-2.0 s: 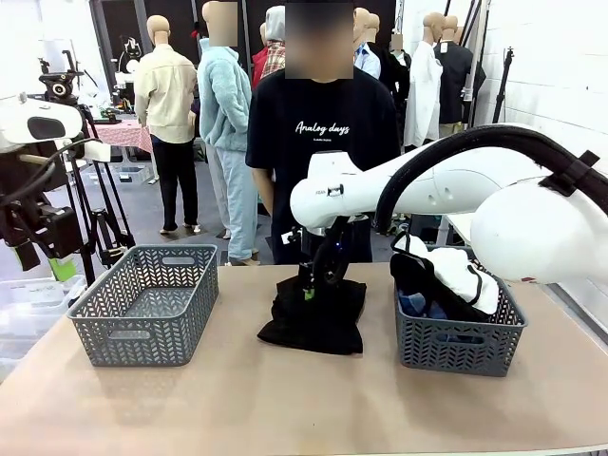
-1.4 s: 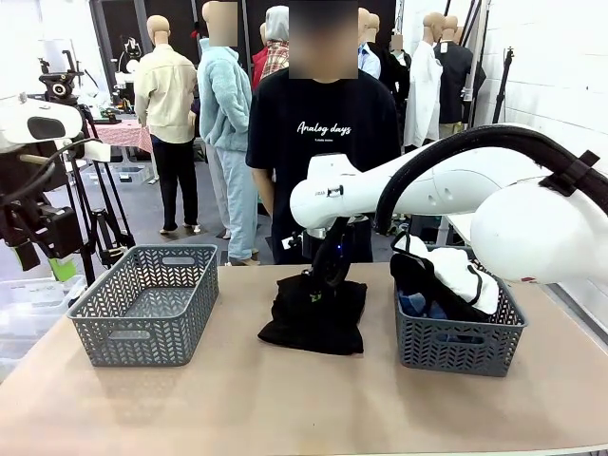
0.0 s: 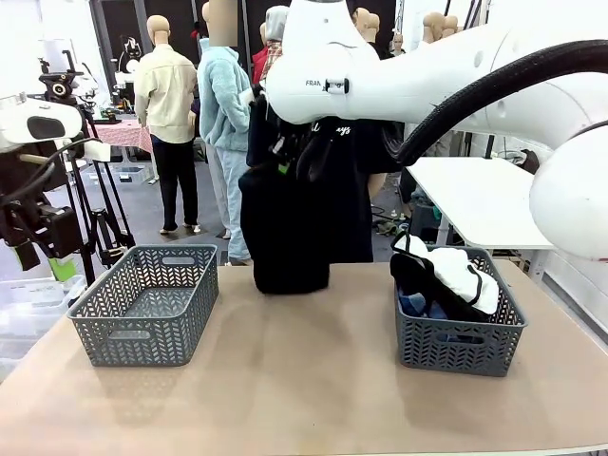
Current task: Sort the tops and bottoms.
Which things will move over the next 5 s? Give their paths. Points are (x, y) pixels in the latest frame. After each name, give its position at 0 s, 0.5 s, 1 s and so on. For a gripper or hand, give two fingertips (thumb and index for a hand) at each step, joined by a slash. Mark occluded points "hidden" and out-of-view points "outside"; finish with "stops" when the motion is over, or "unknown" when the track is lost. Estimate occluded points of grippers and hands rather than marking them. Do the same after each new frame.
black garment: (287, 228) (276, 196) (300, 209) (287, 203) stops
hand on the right: outside outside outside outside outside (436, 244)/(447, 251) (455, 187)/(460, 197) (458, 168)/(460, 187) (451, 180)/(455, 204) stops
robot's right gripper: (288, 173)/(285, 175) (282, 131)/(279, 133) (301, 139)/(298, 141) (296, 135)/(293, 137) stops

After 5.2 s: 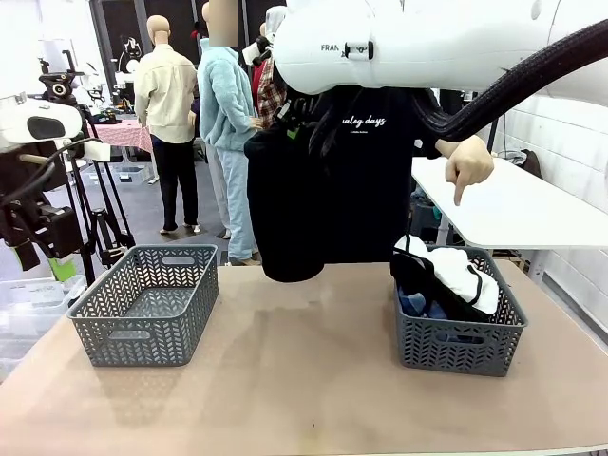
black garment: (289, 203) (339, 189) (389, 174) (423, 168) (453, 165) (467, 175) (472, 194) (465, 232) (462, 231) (449, 256) (452, 274)
robot's right gripper: (296, 132)/(293, 134) (333, 101)/(330, 104) (416, 80)/(412, 83) (395, 97)/(391, 99) (475, 75)/(470, 78) (482, 75)/(477, 78) (489, 127)/(484, 128) (473, 188)/(469, 189) (472, 183)/(467, 184) (441, 239)/(438, 239) (445, 275)/(441, 275)

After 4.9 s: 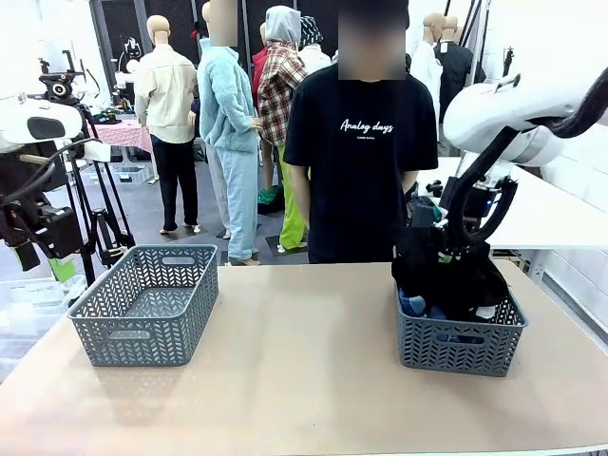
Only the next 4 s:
robot's right gripper: (445, 269)/(442, 269) (441, 281)/(438, 281) (446, 260)/(441, 261) (459, 244)/(436, 248) (471, 233)/(435, 238) stops

